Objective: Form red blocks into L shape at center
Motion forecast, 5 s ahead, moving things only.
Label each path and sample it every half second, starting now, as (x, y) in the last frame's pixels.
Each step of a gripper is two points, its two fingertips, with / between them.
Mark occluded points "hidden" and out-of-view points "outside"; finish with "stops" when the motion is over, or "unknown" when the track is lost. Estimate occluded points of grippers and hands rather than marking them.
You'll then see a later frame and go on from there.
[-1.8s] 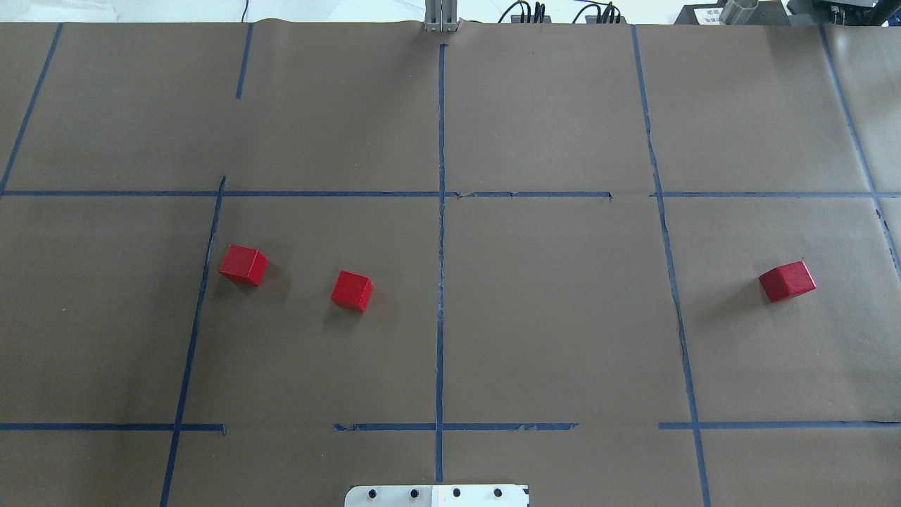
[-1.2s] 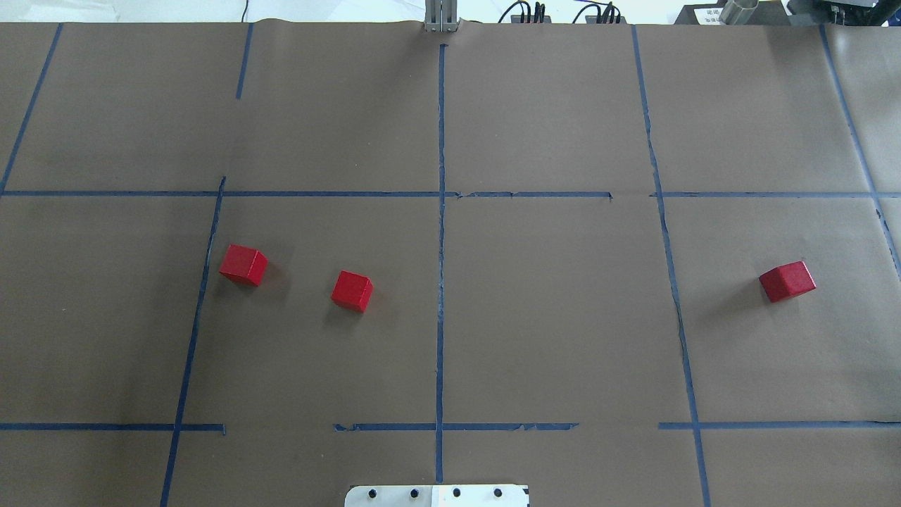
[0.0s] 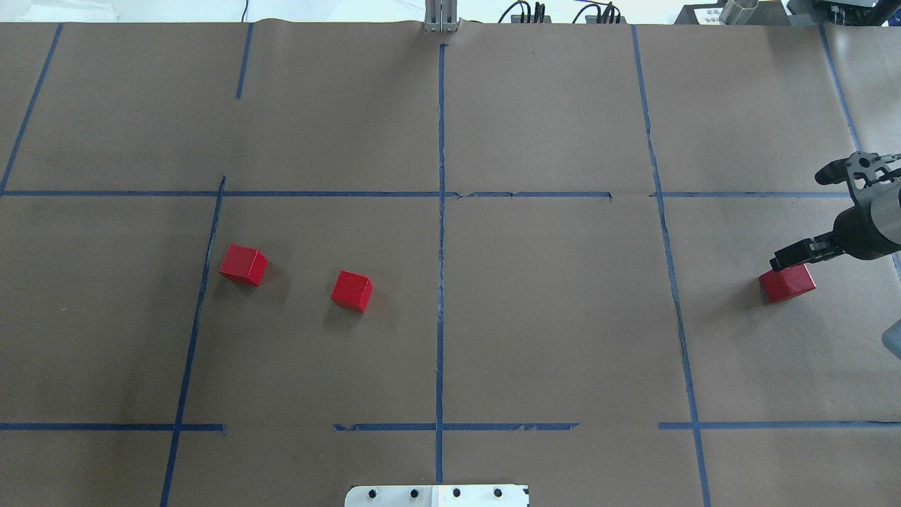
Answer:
red block: (787, 282) (787, 282) (790, 283) (755, 262) (659, 250) (548, 258) (471, 274) (443, 290) stops
robot's right gripper: (771, 269)/(816, 258) (764, 288)/(809, 277) (764, 293)/(802, 283) (743, 276)/(769, 269) (640, 255)/(668, 252) (526, 264)/(556, 264) (445, 278)/(475, 281) (427, 295)/(457, 297) (422, 297)/(452, 298) (424, 297)/(455, 298) (415, 292)/(461, 294)

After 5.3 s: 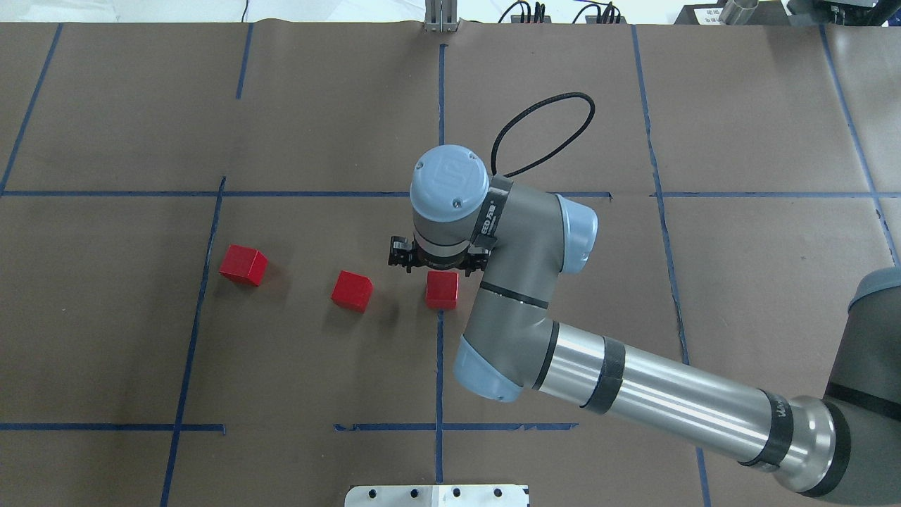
robot's left gripper: outside outside outside outside outside/(27, 178) (155, 213)/(202, 229) (282, 262)/(333, 274) (321, 276)/(372, 284) (329, 286)/(380, 292) (340, 293)/(381, 298) (352, 281)/(382, 285)
robot's right gripper: (411, 269)/(464, 272) (469, 194)/(523, 196) (621, 142)/(672, 137) (800, 181)/(848, 165) outside outside stops

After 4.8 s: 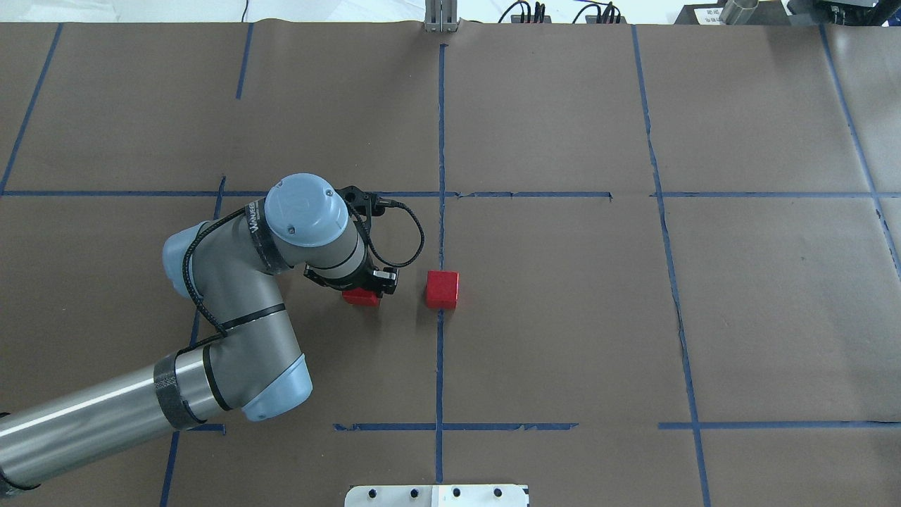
red block: (362, 289) (373, 259) (405, 238) (433, 241) (437, 246) (441, 250) (442, 253) stops
robot's left gripper: (351, 289)/(381, 293) (354, 261)/(384, 263) (397, 237)/(427, 237) (425, 248)/(454, 248) (430, 254)/(459, 255) (430, 255)/(459, 256) (429, 255)/(458, 256) (429, 256)/(458, 257) (431, 261)/(461, 262) stops

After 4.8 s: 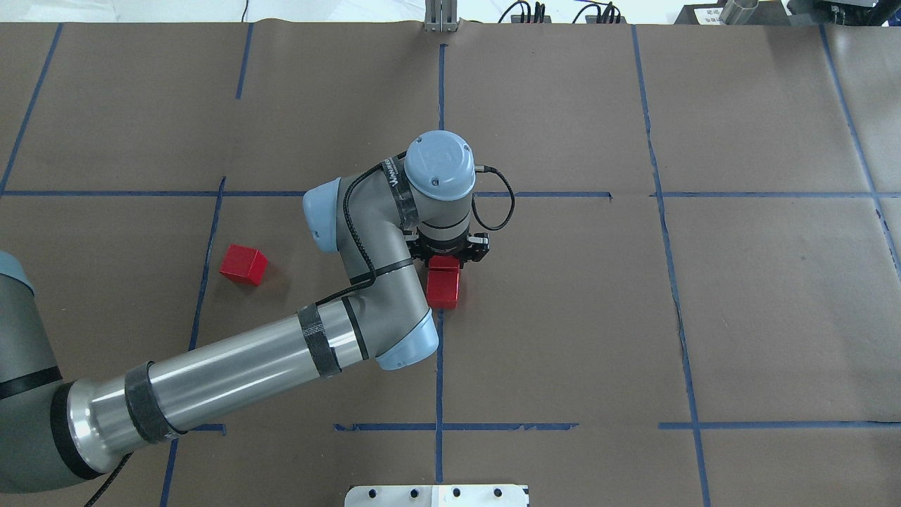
robot's left gripper: (431, 264)/(460, 265) (431, 264)/(460, 265) (431, 264)/(460, 265) (430, 264)/(460, 265) (429, 264)/(461, 265) (426, 263)/(464, 264) (408, 253)/(462, 257) (316, 233)/(370, 248) (250, 225)/(299, 244) (221, 229)/(271, 246) (206, 248)/(258, 258)

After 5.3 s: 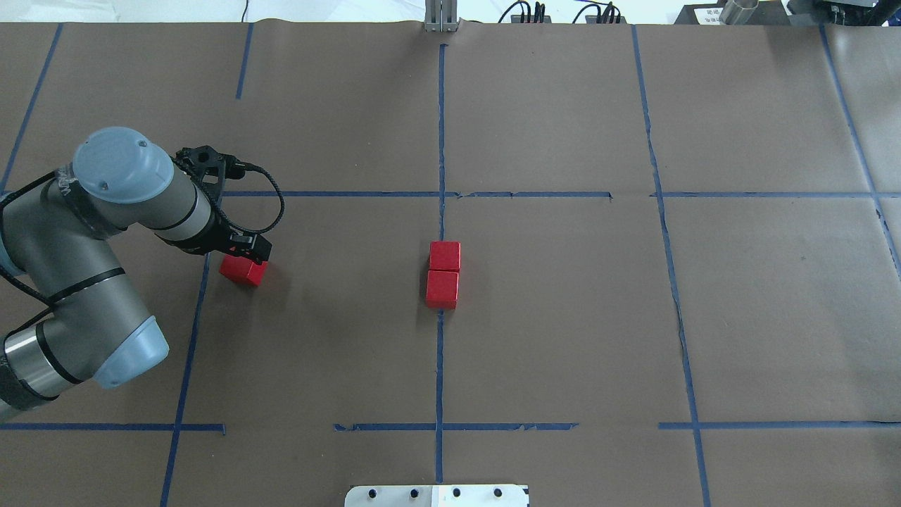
red block: (244, 265) (244, 265) (244, 265) (246, 267) (266, 257) (300, 239) (350, 247) (388, 251) (404, 254) (409, 257) (412, 257)
robot's left gripper: (209, 251)/(261, 260) (221, 251)/(271, 260) (228, 258)/(275, 266) (239, 264)/(270, 269) (257, 258)/(287, 257) (288, 243)/(313, 223) (341, 268)/(354, 239) (385, 270)/(390, 241) (396, 273)/(399, 245) (404, 277)/(407, 249) (407, 278)/(409, 250)

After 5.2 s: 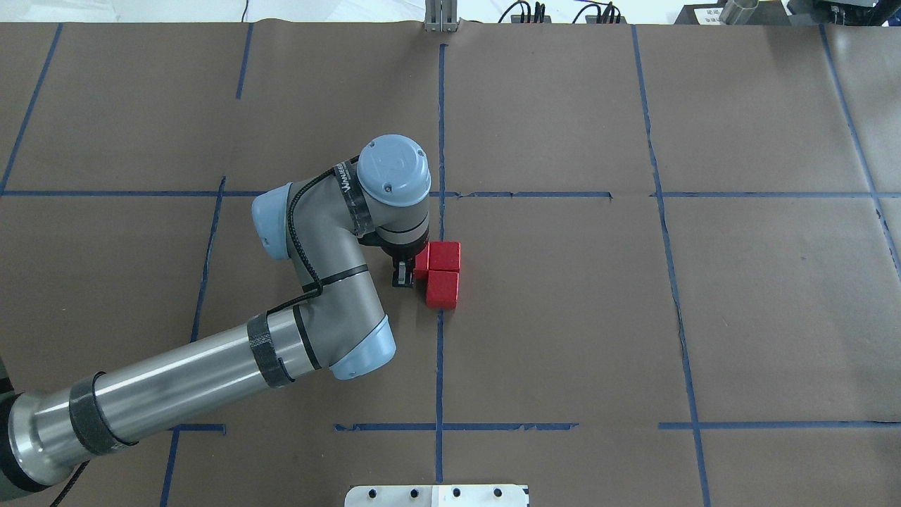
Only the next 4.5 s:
robot's left gripper: (407, 279)/(409, 250) (407, 280)/(408, 251) (409, 279)/(411, 251) (408, 279)/(410, 250) (408, 286)/(412, 238) (384, 289)/(401, 238) (280, 282)/(326, 240) (122, 237)/(185, 230) outside outside

